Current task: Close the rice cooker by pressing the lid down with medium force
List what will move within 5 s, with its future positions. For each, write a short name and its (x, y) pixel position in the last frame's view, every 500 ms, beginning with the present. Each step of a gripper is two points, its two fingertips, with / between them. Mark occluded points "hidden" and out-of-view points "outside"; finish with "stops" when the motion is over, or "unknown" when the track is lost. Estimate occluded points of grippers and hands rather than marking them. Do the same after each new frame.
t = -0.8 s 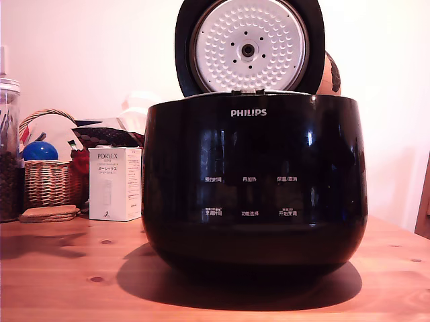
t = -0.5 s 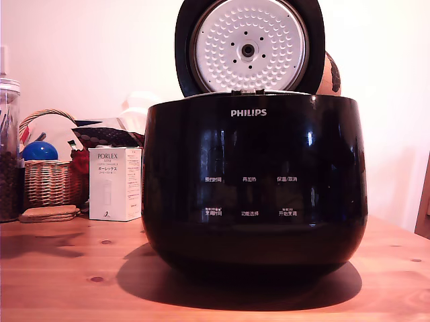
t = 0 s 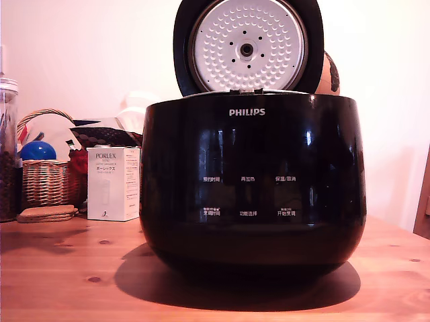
black rice cooker lid: (249, 45) (248, 44) (245, 44) (244, 44) (245, 42) (246, 43) (247, 45) (248, 47) (249, 44) (249, 46) (251, 56)
black robot gripper: outside outside (183, 13)/(179, 15) (203, 23)/(199, 25) (226, 33)/(222, 35) (232, 32)/(228, 34) (232, 28)/(228, 30) (232, 23)/(228, 26) (234, 9)/(230, 12) (232, 7)/(228, 9) (220, 17)/(216, 19)

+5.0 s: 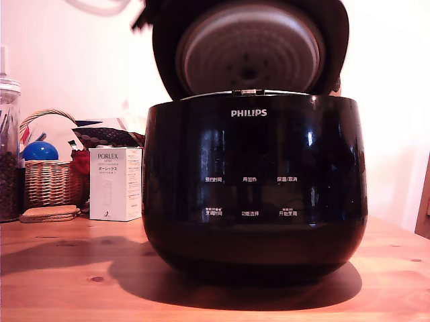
black rice cooker lid: (251, 56) (252, 62) (252, 68) (252, 71) (253, 74) (253, 76) stops
black robot gripper: (220, 17)/(216, 19) (218, 29)/(214, 32) (215, 38)/(211, 40) (221, 43)/(217, 45) (228, 47)/(223, 49) (226, 50)/(221, 51) (225, 52)/(220, 54) (230, 54)/(225, 55) (229, 52)/(224, 53) (175, 29)/(171, 30) (143, 15)/(138, 15)

